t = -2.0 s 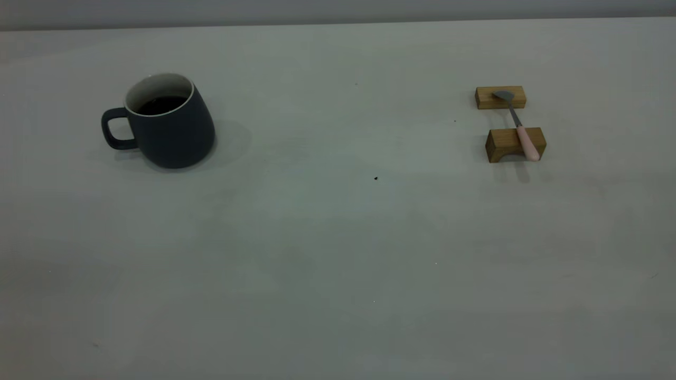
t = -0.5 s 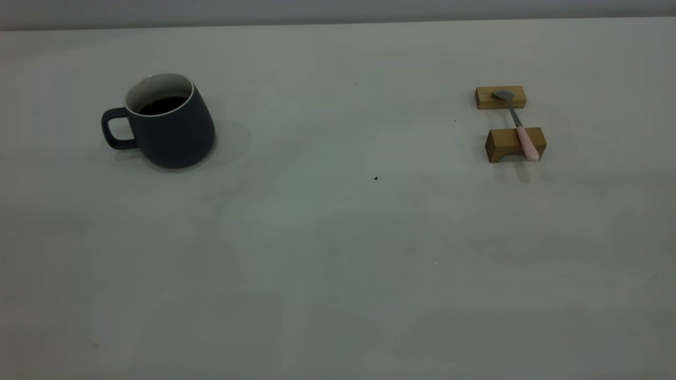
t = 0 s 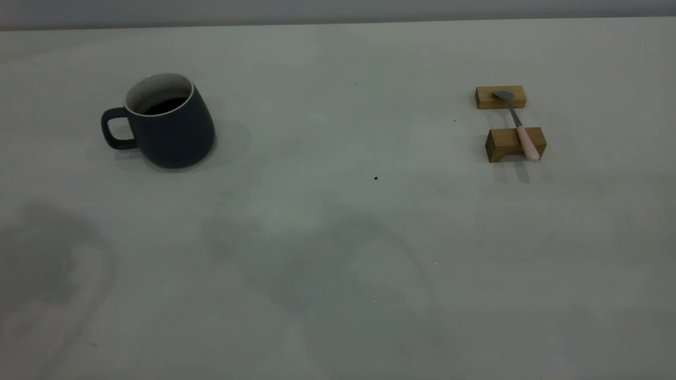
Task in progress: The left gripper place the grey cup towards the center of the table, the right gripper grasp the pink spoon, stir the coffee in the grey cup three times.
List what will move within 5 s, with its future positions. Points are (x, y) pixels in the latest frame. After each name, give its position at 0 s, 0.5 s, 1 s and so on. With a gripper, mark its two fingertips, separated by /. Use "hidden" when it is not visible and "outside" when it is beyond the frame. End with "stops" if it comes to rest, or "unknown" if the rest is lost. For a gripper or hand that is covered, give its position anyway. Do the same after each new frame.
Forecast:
grey cup with coffee: (165, 120) (165, 120) (165, 120) (169, 120) (177, 118) (186, 116) (245, 118) (298, 122) stops
robot's left gripper: outside (3, 39)/(32, 75) (19, 64)/(39, 101) (45, 91)/(57, 128) (102, 101)/(104, 137) (141, 102)/(140, 128) (217, 96)/(215, 121) (257, 113)/(255, 139) outside/(205, 38) outside outside

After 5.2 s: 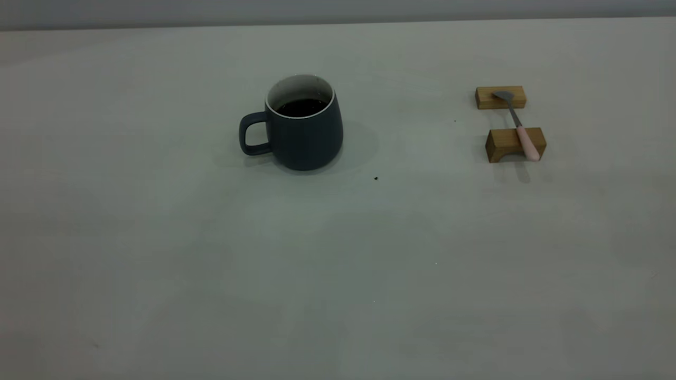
robot's right gripper: outside outside outside outside outside outside (643, 77)/outside (518, 148)/(561, 143) (515, 163)/(554, 155) (517, 167)/(554, 157) (531, 150)/(541, 148)

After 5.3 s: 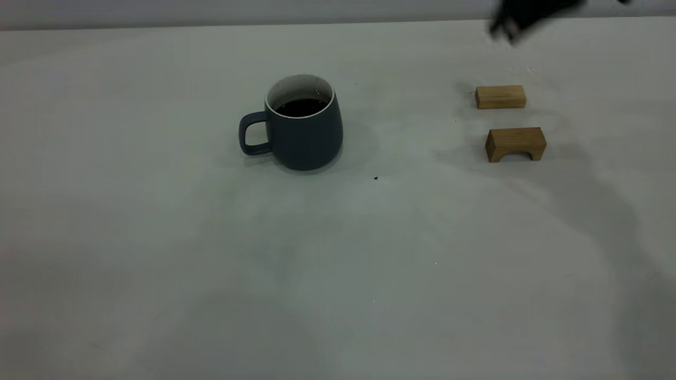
pink-handled spoon: hidden hidden (288, 25) (291, 54) (293, 76) (294, 79) (274, 88) (291, 92) (292, 98) (281, 101) (279, 103)
robot's right gripper: (495, 40)/(507, 44) outside outside (262, 38)/(259, 46) (279, 44)/(277, 51) (260, 43)/(259, 52) (249, 58)/(247, 65) (278, 61)/(279, 71) (267, 61)/(269, 77) outside/(329, 53) outside

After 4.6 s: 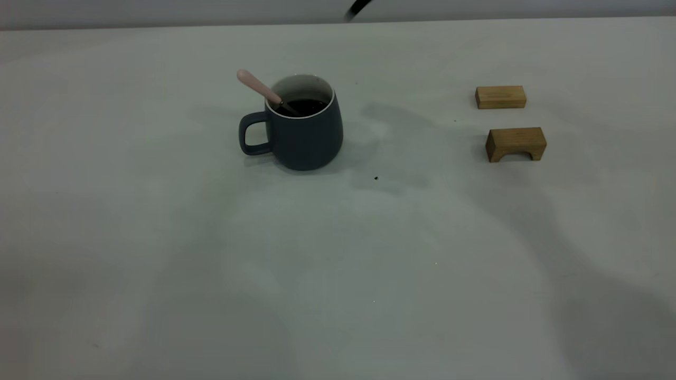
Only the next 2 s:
robot's right gripper: outside/(355, 14) outside outside outside outside

